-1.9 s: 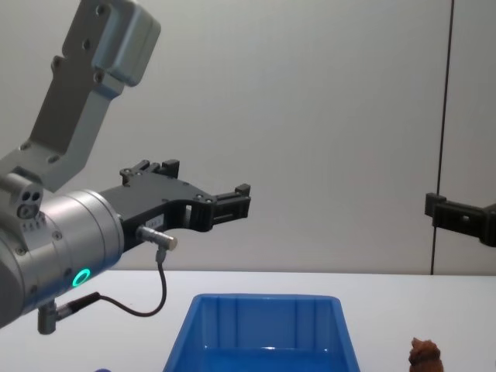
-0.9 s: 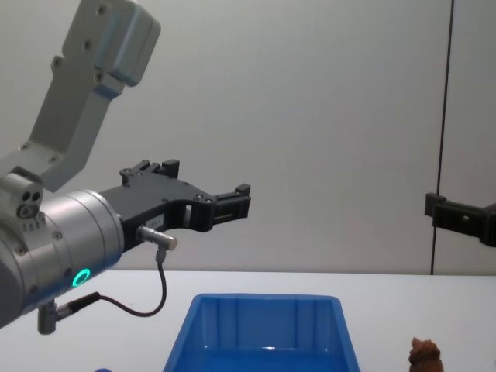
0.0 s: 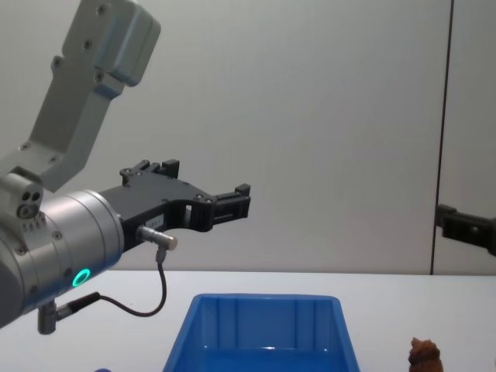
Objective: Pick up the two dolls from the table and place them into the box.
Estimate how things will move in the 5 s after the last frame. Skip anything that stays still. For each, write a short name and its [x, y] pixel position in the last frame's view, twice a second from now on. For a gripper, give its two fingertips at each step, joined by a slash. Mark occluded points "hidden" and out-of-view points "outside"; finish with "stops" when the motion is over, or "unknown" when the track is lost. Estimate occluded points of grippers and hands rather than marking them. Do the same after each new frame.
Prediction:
pink toy pig: hidden hidden hidden hidden hidden [493, 360] [491, 338] [463, 279] [391, 261] [315, 280] hidden
right gripper: [443, 215]/[494, 207] [471, 271]/[494, 259] [484, 327]/[494, 310] [481, 361]/[494, 343] outside outside [491, 358]/[494, 353] [449, 296]/[472, 290] [377, 277]/[404, 270] [285, 302]/[316, 291] [222, 325]/[280, 300]

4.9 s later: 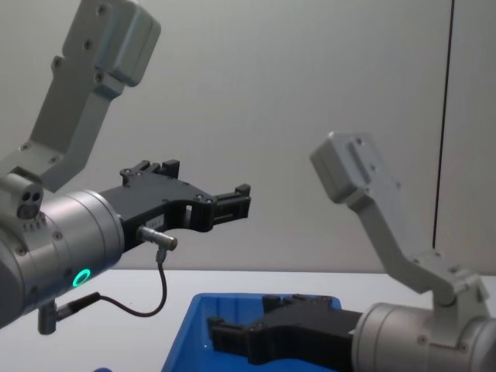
brown toy lion: hidden hidden [425, 359] [425, 359] [425, 359] [425, 359] [423, 359] [408, 346] [391, 291] [362, 297] [325, 344]
right gripper: [215, 328]/[270, 304] [249, 312]/[317, 286] [316, 305]/[391, 281] [379, 321]/[458, 299] [399, 349]/[479, 331] [407, 370]/[487, 360] outside outside [376, 288]/[406, 280] [340, 293]/[380, 283] [279, 301]/[336, 288]

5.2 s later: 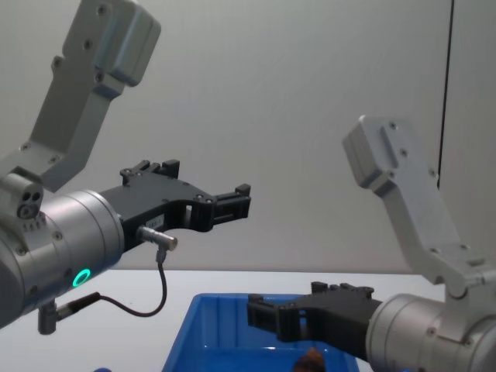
left gripper: [173, 168]/[244, 194] [173, 168]/[244, 194] [173, 168]/[244, 194] [168, 170]/[240, 195] [147, 191]/[219, 213] [108, 234]/[181, 252] [70, 278]/[144, 291] [55, 315]/[128, 325] [57, 347]/[126, 354] [58, 368]/[126, 370] [61, 370]/[128, 370]
right gripper: [255, 305]/[319, 291] [302, 290]/[373, 277] [349, 276]/[427, 263] [382, 267]/[465, 254] [391, 267]/[474, 253] [393, 267]/[475, 253] stops

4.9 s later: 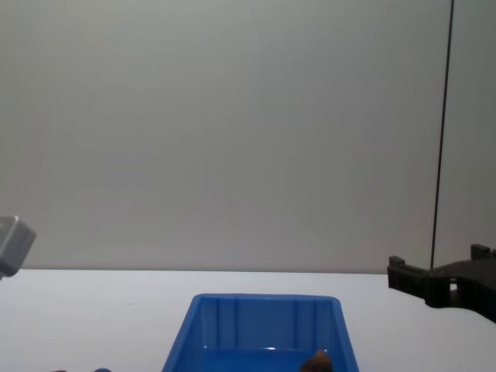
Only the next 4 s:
blue rounded toy: [102, 370] [102, 370] [102, 370] hidden [102, 346] [145, 269] hidden hidden hidden
left gripper: [60, 370]/[128, 370] [65, 370]/[128, 370] [70, 370]/[128, 370] [89, 370]/[115, 370] [91, 332]/[119, 336] [134, 255]/[161, 260] [185, 228]/[222, 241] [235, 201]/[282, 221] [276, 180]/[330, 206]

